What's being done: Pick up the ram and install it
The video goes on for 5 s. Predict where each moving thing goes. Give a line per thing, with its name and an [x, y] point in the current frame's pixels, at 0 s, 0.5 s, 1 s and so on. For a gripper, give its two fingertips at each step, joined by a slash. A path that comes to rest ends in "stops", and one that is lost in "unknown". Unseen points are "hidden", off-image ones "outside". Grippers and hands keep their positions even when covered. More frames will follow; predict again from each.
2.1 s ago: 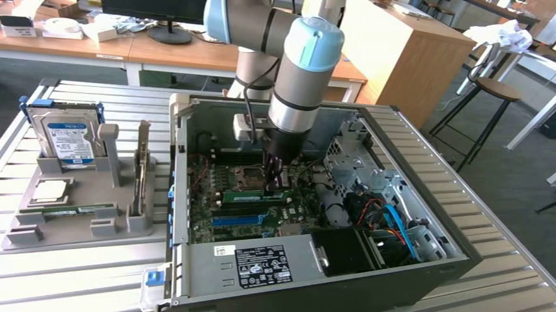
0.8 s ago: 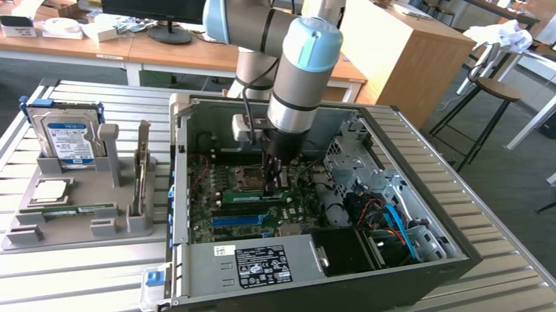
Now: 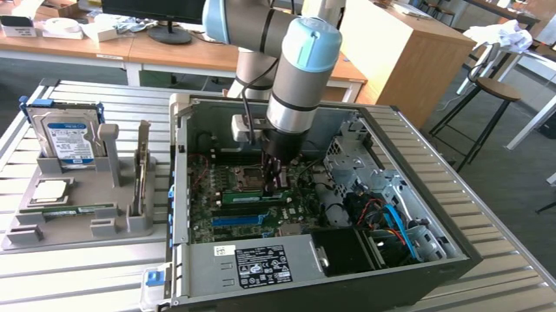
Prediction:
gripper: [265, 193]/[265, 194] [265, 194]/[265, 194] [265, 194]/[265, 194] [265, 194]/[265, 194] [264, 193]/[265, 196] [264, 191]/[265, 197] [264, 191]/[266, 197] [265, 188]/[267, 194] [267, 183]/[268, 189] [268, 178]/[270, 184] [270, 173]/[272, 179]

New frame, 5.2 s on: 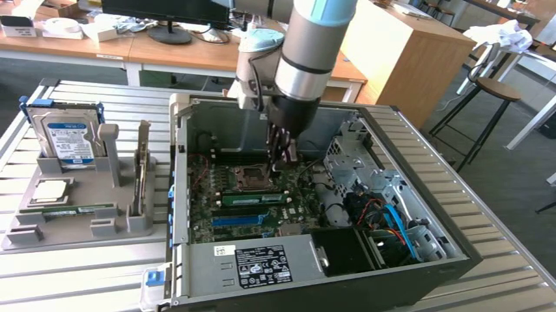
gripper: [271, 171]/[272, 176] [272, 165]/[274, 170] [274, 159]/[276, 165] [275, 154]/[277, 159] [277, 149]/[279, 154] [278, 144]/[280, 149] [279, 142]/[281, 147] stops

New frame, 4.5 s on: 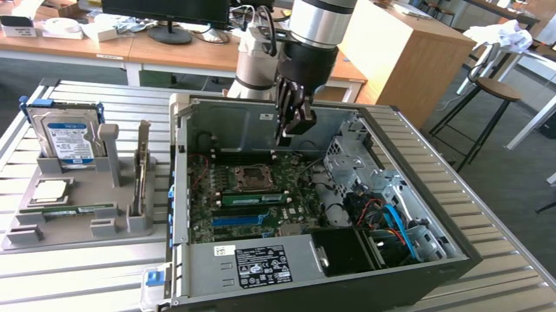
gripper: [280, 139]/[282, 145] [280, 139]/[282, 145] [280, 139]/[282, 145] [281, 142]/[281, 142] [281, 142]/[281, 142] [281, 142]/[281, 142] [282, 142]/[282, 142] [285, 142]/[285, 142] [288, 142]/[288, 142] [292, 142]/[292, 142] [295, 142]/[295, 142]

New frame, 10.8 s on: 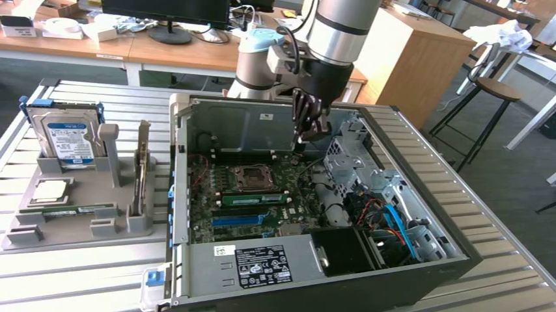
gripper: [296, 149]/[296, 150] [296, 150]/[296, 150] [296, 151]/[296, 151] [295, 152]/[295, 152] [295, 154]/[295, 154] [294, 156]/[294, 156] [293, 157]/[293, 157] [293, 159]/[293, 159] [292, 161]/[292, 161] stops

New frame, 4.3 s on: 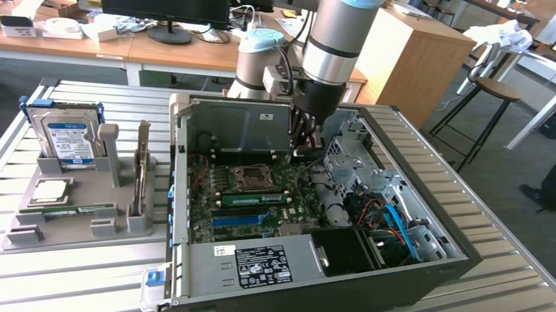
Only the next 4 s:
gripper: [292, 162]/[292, 162] [291, 163]/[291, 163] [291, 164]/[291, 165] [290, 166]/[290, 166] [290, 167]/[290, 167] [290, 168]/[290, 168] stops

